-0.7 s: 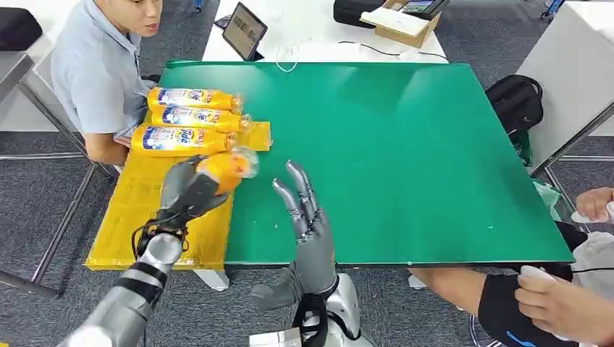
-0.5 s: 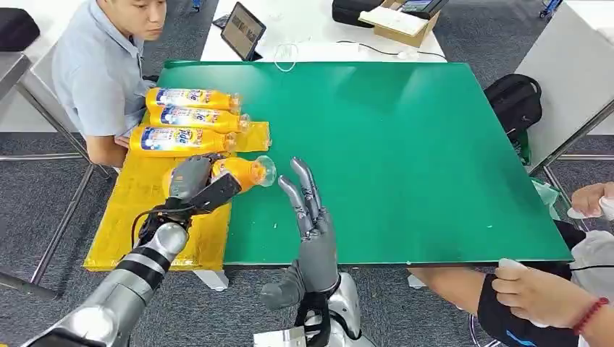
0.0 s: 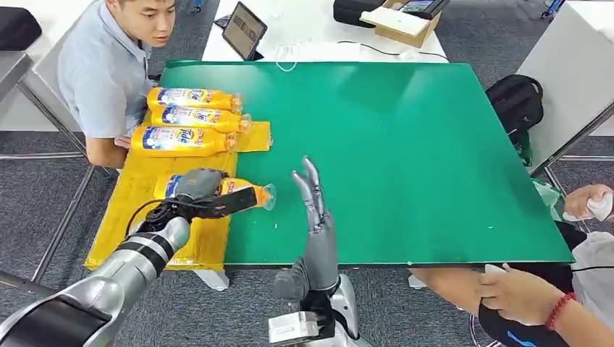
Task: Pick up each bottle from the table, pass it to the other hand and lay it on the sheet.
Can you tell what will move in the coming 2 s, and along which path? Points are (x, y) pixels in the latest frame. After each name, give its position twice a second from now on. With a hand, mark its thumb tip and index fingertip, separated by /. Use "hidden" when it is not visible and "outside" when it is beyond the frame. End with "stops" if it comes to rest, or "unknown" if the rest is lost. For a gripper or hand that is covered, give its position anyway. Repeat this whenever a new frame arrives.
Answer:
left robot hand: (226, 209)/(227, 174) (233, 228)/(240, 175) (253, 195)/(224, 142) (210, 180)/(154, 150) (196, 220)/(128, 182)
right robot hand: (278, 286)/(294, 173) (273, 282)/(280, 192) (274, 279)/(296, 183) (346, 225)/(421, 166) (383, 227)/(467, 197)
human hand on the left: (505, 265)/(479, 278) (555, 245)/(521, 247) (597, 273)/(570, 282) outside outside
human hand on the right: (595, 197)/(576, 217) (584, 192)/(564, 211) (595, 185)/(569, 182) (595, 162)/(582, 178) (601, 177)/(579, 175)

